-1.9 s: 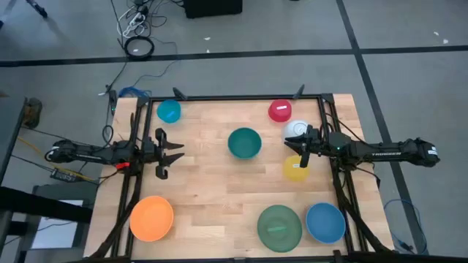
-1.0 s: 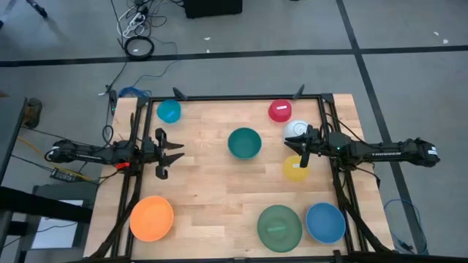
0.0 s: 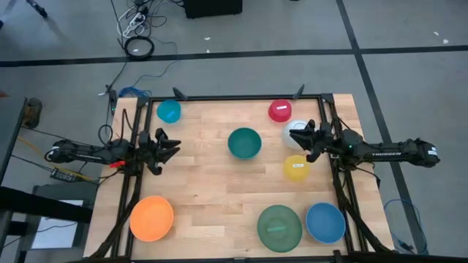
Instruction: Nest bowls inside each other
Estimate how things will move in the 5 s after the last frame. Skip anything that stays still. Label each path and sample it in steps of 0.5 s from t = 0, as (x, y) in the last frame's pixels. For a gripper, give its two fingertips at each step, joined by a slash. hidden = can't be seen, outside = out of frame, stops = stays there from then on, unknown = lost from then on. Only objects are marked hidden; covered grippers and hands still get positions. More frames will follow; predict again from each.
robot's left gripper: (181, 143)/(180, 149) (180, 142)/(180, 148) (181, 143)/(181, 149) (182, 143)/(181, 149) (182, 145)/(181, 151) (184, 146)/(183, 153) (184, 146)/(184, 153) (182, 136)/(184, 142) (175, 132)/(177, 138) (172, 134)/(173, 140) (172, 137)/(173, 144)
robot's right gripper: (290, 134)/(290, 131) (289, 139)/(289, 136) (289, 140)/(288, 137) (287, 140)/(287, 137) (284, 144)/(284, 141) (272, 145)/(271, 140) (236, 177)/(234, 171) (202, 205)/(199, 199) (174, 227)/(172, 222) (170, 224)/(170, 219) (173, 222)/(174, 218)

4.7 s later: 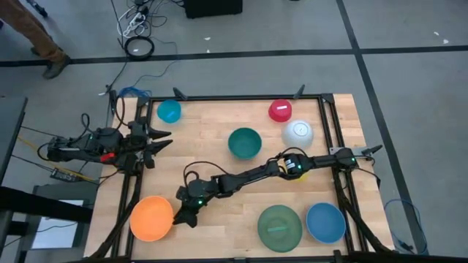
robot's left gripper: (172, 134)/(173, 141) (173, 141)/(173, 147) (173, 141)/(173, 148) (173, 141)/(173, 148) (173, 141)/(173, 147) (173, 141)/(174, 147) (173, 141)/(174, 147) (173, 141)/(174, 147) (173, 144)/(173, 150) (174, 169)/(172, 175) (174, 172)/(172, 178)
robot's right gripper: (172, 223)/(173, 219) (174, 220)/(175, 215) (172, 212)/(174, 209) (170, 211)/(173, 207) (170, 212)/(173, 208) (171, 212)/(174, 209) (173, 212)/(173, 211) (172, 210)/(172, 210) (171, 205)/(171, 205) (178, 169)/(178, 169) (195, 153)/(195, 153)

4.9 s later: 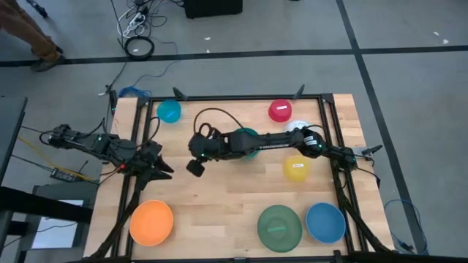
green plate: (279, 229) (279, 229) (279, 229) (279, 229) (279, 229) (279, 229) (278, 228) (268, 220) (246, 188) (236, 173) (231, 176)
robot's right gripper: (194, 151)/(194, 151) (185, 201)/(185, 201) (223, 221)/(223, 221) (251, 249)/(251, 249) (266, 250)/(266, 250) (263, 247)/(266, 245) (263, 249)/(267, 245) (251, 235)/(251, 235) (228, 200)/(228, 200) (224, 185)/(224, 185) (220, 196)/(226, 188)

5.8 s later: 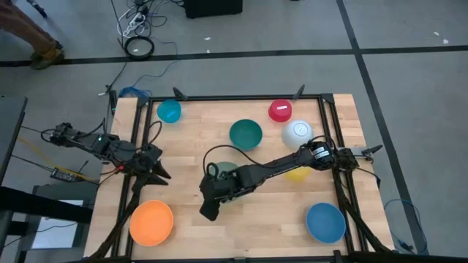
orange plate: (151, 223) (151, 223) (151, 223) (151, 223) (175, 206) (198, 189) (217, 186) stops
robot's left gripper: (170, 179)/(167, 185) (157, 203)/(155, 209) (160, 196)/(159, 203) (160, 200)/(159, 207) (168, 196)/(168, 196) (191, 168)/(191, 169) (214, 166)/(214, 166) (217, 155)/(218, 163) (193, 147)/(196, 159) (185, 147)/(186, 160) (183, 146)/(185, 158)
robot's right gripper: (204, 206)/(209, 197) (202, 199)/(205, 189) (200, 185)/(204, 175) (200, 185)/(204, 175) (205, 174)/(209, 164) (224, 168)/(228, 159) (231, 179)/(235, 170) (255, 169)/(262, 159) (248, 151)/(254, 143) (242, 153)/(248, 145) (272, 189)/(281, 181)

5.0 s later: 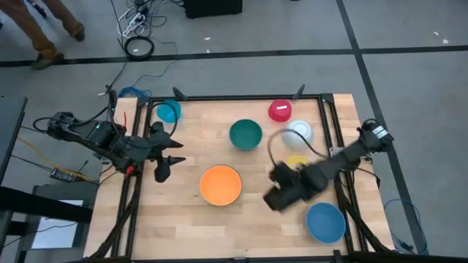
orange plate: (220, 185) (220, 185) (220, 185) (220, 185) (220, 185) (218, 185) (168, 201) (155, 205) (154, 205) (165, 206) (202, 192)
blue plate: (325, 223) (325, 223) (325, 223) (321, 224) (287, 199) (248, 182) (226, 181) (221, 170) (227, 150) (235, 137) (239, 138)
robot's left gripper: (183, 146)/(185, 158) (184, 145)/(187, 157) (184, 146)/(187, 158) (184, 146)/(187, 158) (177, 141)/(180, 152) (172, 137)/(176, 146) (170, 138)/(174, 147) (152, 173)/(155, 182) (162, 204)/(163, 211) (181, 204)/(182, 208) (217, 172)/(218, 174)
robot's right gripper: (272, 189)/(281, 181) (301, 227)/(311, 222) (303, 242)/(314, 237) (308, 238)/(314, 235) (269, 210)/(269, 210) (238, 196)/(238, 196) (215, 198)/(215, 198) (212, 187)/(212, 187) (218, 169)/(218, 169) (225, 156)/(225, 156) (230, 158)/(230, 158)

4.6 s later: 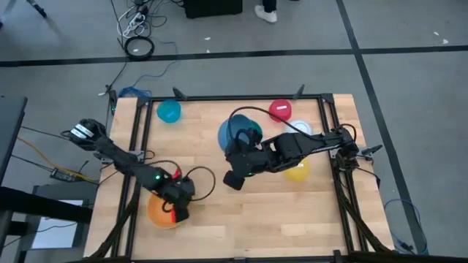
orange plate: (168, 207) (210, 188) (210, 188) (210, 188) (218, 184) (232, 178) stops
blue plate: (237, 135) (240, 139) (232, 154) (225, 164) (230, 168) (241, 174) (235, 174) (234, 176) stops
robot's left gripper: (187, 202)/(188, 205) (221, 164)/(222, 166) (196, 174)/(197, 176) (190, 197)/(190, 199) (201, 192)/(201, 194) (213, 173)/(214, 175) (204, 157)/(205, 159) (198, 156)/(199, 158) (199, 150)/(200, 152) (195, 148)/(196, 150) (190, 144)/(191, 146)
robot's right gripper: (228, 156)/(228, 156) (231, 159)/(231, 159) (231, 173)/(231, 173) (217, 185)/(217, 185) (220, 187)/(220, 187) (233, 192)/(233, 192) (227, 189)/(227, 189) (224, 188)/(228, 180) (233, 160)/(238, 151) (238, 151)/(243, 144) (243, 153)/(247, 149)

